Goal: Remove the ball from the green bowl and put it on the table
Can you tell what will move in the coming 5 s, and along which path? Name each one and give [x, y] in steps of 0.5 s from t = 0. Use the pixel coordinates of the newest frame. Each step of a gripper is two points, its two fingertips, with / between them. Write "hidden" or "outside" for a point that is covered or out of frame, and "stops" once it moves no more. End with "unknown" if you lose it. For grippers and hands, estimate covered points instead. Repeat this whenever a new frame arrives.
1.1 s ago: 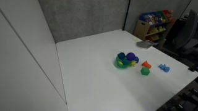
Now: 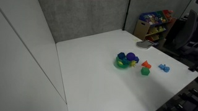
purple spiky ball: [131, 57] [131, 57] [131, 57] [131, 57] [131, 57] [131, 57] [132, 54] [133, 51] [144, 50] [156, 52] [163, 54]
gripper: [196, 38]/[191, 46] [169, 39]/[163, 44] [153, 41]/[146, 44] [142, 47]/[135, 48] [137, 51]/[130, 53] [134, 54]/[127, 55] [133, 55]/[127, 56] [133, 51]/[128, 51] [147, 48]/[142, 50] [161, 50]/[155, 52] [166, 50]/[157, 54]

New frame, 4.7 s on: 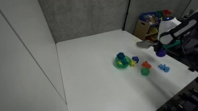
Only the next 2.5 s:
purple spiky ball: [161, 53] [165, 54] [168, 56] [164, 54] [157, 51] [152, 50]
gripper: [164, 51]/[158, 54] [165, 49]/[157, 53] [167, 43]/[158, 48] [177, 37]/[168, 43] [186, 34]/[176, 40] [191, 31]/[184, 35]

